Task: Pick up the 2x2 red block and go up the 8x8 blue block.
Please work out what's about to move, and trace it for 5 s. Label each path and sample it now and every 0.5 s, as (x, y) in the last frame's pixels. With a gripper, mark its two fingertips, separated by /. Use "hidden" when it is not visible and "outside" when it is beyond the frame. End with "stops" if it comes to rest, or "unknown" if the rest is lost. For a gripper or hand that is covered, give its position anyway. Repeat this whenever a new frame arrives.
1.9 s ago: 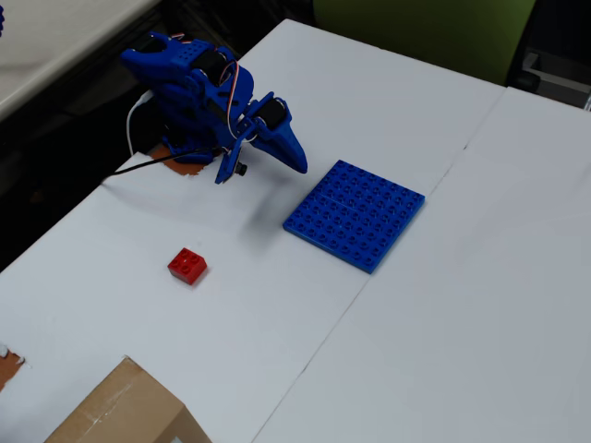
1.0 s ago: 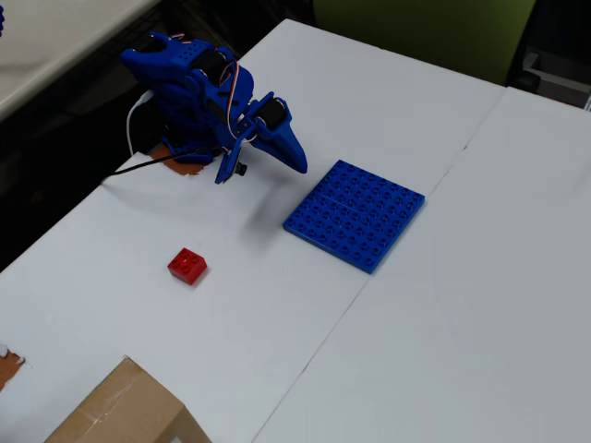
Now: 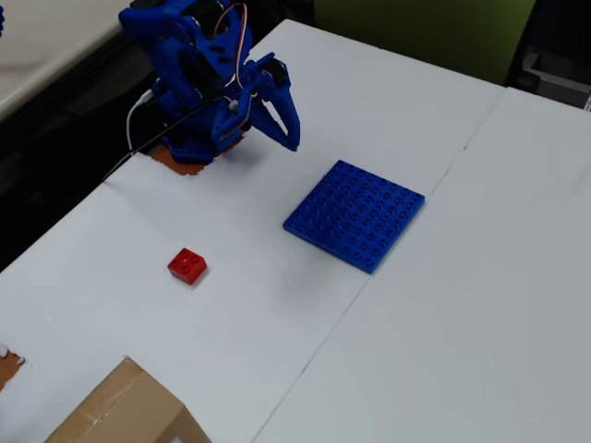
red 2x2 block: (187, 266) (187, 266) (187, 266) (187, 266) (187, 266) (187, 266) (187, 267) (187, 268) (188, 267) (194, 261) (209, 233)
blue robot gripper: (295, 151)/(298, 146) (250, 164)/(258, 160) (199, 197)/(207, 191) (180, 237)/(194, 219) (174, 261)/(192, 238) (172, 270)/(192, 246) (169, 275)/(190, 251) (173, 276)/(193, 252) (175, 276)/(194, 253) (182, 270)/(200, 248) (199, 243)/(214, 221)

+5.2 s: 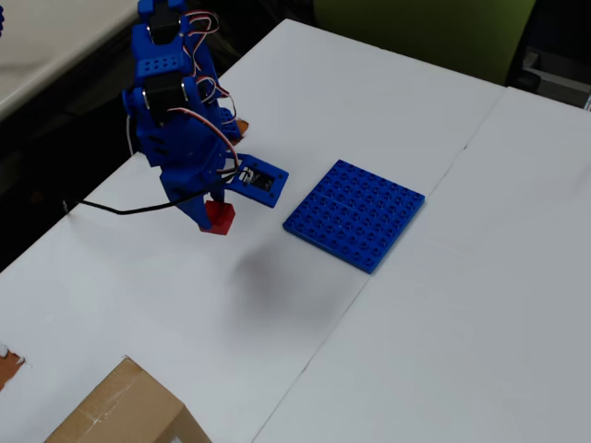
red 2x2 block: (217, 218) (272, 192) (321, 170) (344, 162) stops
blue robot gripper: (208, 228)/(221, 206) (270, 200)/(271, 181) (325, 176)/(315, 161) (355, 168)/(333, 156) (358, 166)/(335, 154) stops

